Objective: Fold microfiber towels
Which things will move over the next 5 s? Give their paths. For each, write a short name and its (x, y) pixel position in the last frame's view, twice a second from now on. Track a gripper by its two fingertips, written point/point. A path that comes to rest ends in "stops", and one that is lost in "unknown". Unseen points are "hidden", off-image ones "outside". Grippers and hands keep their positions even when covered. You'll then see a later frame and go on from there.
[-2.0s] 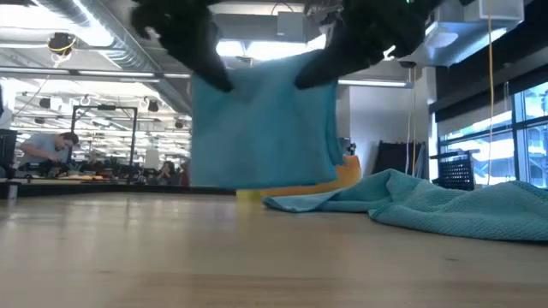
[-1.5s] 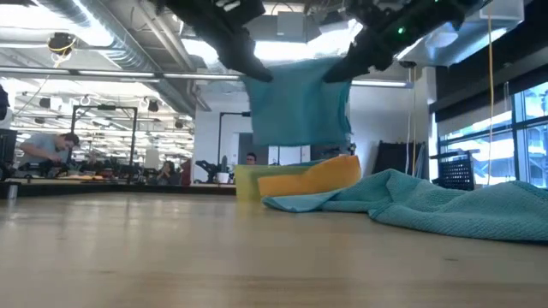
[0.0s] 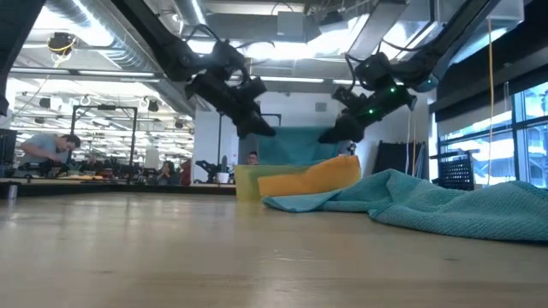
robot's left gripper: (272, 132)/(272, 132) (273, 149)/(273, 149) (274, 122)/(274, 122) (274, 114)/(274, 114) (276, 137)/(276, 137) (269, 151)/(269, 151) (264, 150)/(262, 151) (285, 105)/(284, 101) (289, 68)/(287, 64) (277, 88)/(277, 83) (315, 166)/(317, 167)
robot's right gripper: (320, 141)/(320, 141) (321, 156)/(320, 156) (317, 135)/(317, 135) (319, 123)/(319, 123) (326, 151)/(326, 151) (328, 166)/(327, 165) (335, 162)/(331, 160) (342, 88)/(338, 95) (366, 52)/(356, 63) (390, 68)/(378, 83) (399, 40)/(385, 57)

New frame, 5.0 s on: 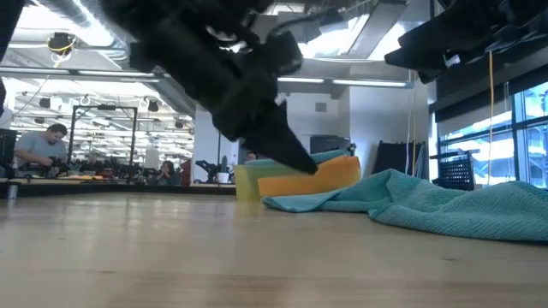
teal towel with white tag: (437, 205) (437, 205) (437, 205) (436, 205) (415, 195) (393, 184) (386, 182) (385, 182) (384, 182) (385, 178) (365, 155)
robot's left gripper: (315, 166)/(317, 167) (294, 189)/(289, 198) (299, 206)/(285, 226) (289, 222)/(288, 224) (292, 143)/(292, 143) (291, 63)/(291, 63) (288, 64)/(288, 64) (284, 67)/(284, 67) (284, 67)/(284, 67) (281, 65)/(281, 65) (257, 12)/(257, 12)
robot's right gripper: (399, 40)/(385, 57) (399, 42)/(385, 57) (398, 41)/(385, 57) (399, 42)/(385, 58) (409, 38)/(390, 55) (400, 69)/(388, 83) (467, 163)/(464, 174) (496, 188)/(496, 197) (504, 205)/(503, 211) (463, 179)/(463, 180) (403, 63)/(403, 63)

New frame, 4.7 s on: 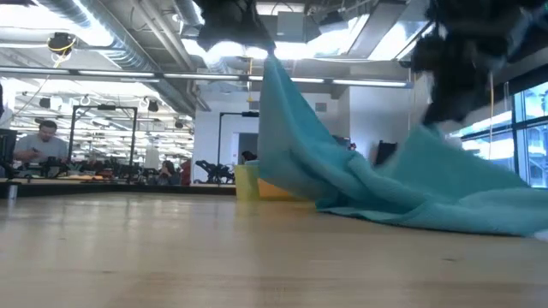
teal towel with white tag: (385, 175) (351, 141) (318, 106) (308, 100) (313, 106) (295, 117) (296, 146) (319, 183) (342, 220) (351, 234) (351, 234)
robot's left gripper: (275, 53)/(275, 53) outside outside outside (223, 10)/(223, 10) outside outside outside (145, 152)/(145, 152) (183, 132)/(181, 132) (162, 126)/(156, 118)
robot's right gripper: (426, 130)/(426, 131) (395, 26)/(395, 26) (399, 15)/(399, 15) (399, 22)/(399, 22) (401, 31)/(401, 31) outside outside (495, 35)/(495, 35) (453, 175)/(453, 175) (432, 155)/(430, 159) (477, 54)/(455, 77)

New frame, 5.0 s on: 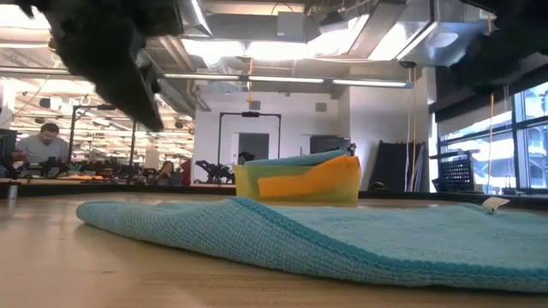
teal towel with white tag: (351, 234) (351, 234) (344, 237) (341, 238) (341, 239) (340, 239) (339, 240) (338, 241) (333, 243) (319, 246) (317, 246)
robot's left gripper: (162, 126)/(156, 118) (162, 208)/(157, 201) (132, 222)/(124, 211) (180, 206)/(176, 196) (180, 228)/(175, 220) (182, 229)/(175, 227) (179, 222)/(178, 222) (187, 212)/(187, 212) (205, 171)/(202, 169) (149, 199)/(127, 192) (115, 201)/(83, 194)
robot's right gripper: (477, 54)/(455, 77) outside/(522, 143) outside/(526, 163) outside outside outside outside outside outside outside outside

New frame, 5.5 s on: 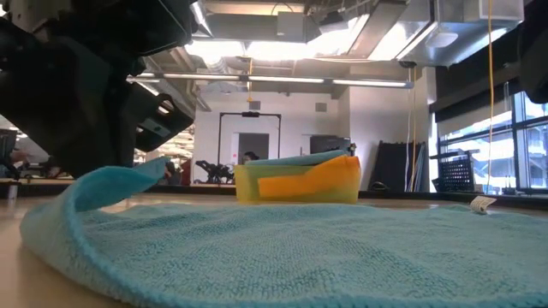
teal towel with white tag: (317, 246) (319, 246) (320, 247) (322, 247) (319, 216) (322, 187) (330, 203) (330, 207) stops
robot's left gripper: (117, 199)/(109, 198) (123, 199)/(123, 199) (125, 199)/(125, 199) (131, 198)/(131, 198) (140, 116)/(140, 116) (154, 132)/(154, 132) (175, 172)/(175, 172) (167, 186)/(167, 187) (208, 141)/(209, 141) (236, 170)/(234, 169) (231, 216)/(227, 217)
robot's right gripper: outside outside outside outside outside (492, 169)/(492, 169) (450, 179)/(450, 179) (449, 190)/(449, 190) (445, 182)/(446, 187) (423, 129)/(420, 135) (425, 199)/(425, 199)

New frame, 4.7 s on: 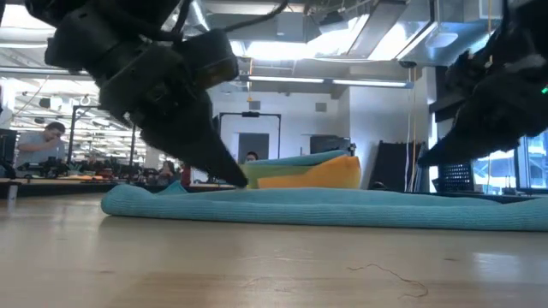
teal towel with white tag: (330, 208) (323, 210) (315, 210) (315, 210) (321, 210) (330, 209) (330, 209) (330, 209) (330, 209) (329, 209) (357, 199)
robot's left gripper: (248, 183)/(247, 181) (221, 221)/(215, 222) (229, 201)/(223, 201) (213, 177)/(208, 176) (159, 211)/(154, 217) (186, 189)/(184, 197) (332, 97)/(332, 98) (454, 161)/(476, 179) (445, 194)/(464, 226) (465, 227)/(468, 232) (462, 175)/(462, 175)
robot's right gripper: (419, 159)/(418, 160) (426, 212)/(426, 212) (419, 201)/(419, 201) (440, 161)/(439, 162) (480, 207)/(480, 207) (518, 180)/(517, 181) (452, 160)/(451, 160) (439, 144)/(438, 146) (439, 143)/(437, 145) (434, 129)/(432, 131) (492, 105)/(470, 112)

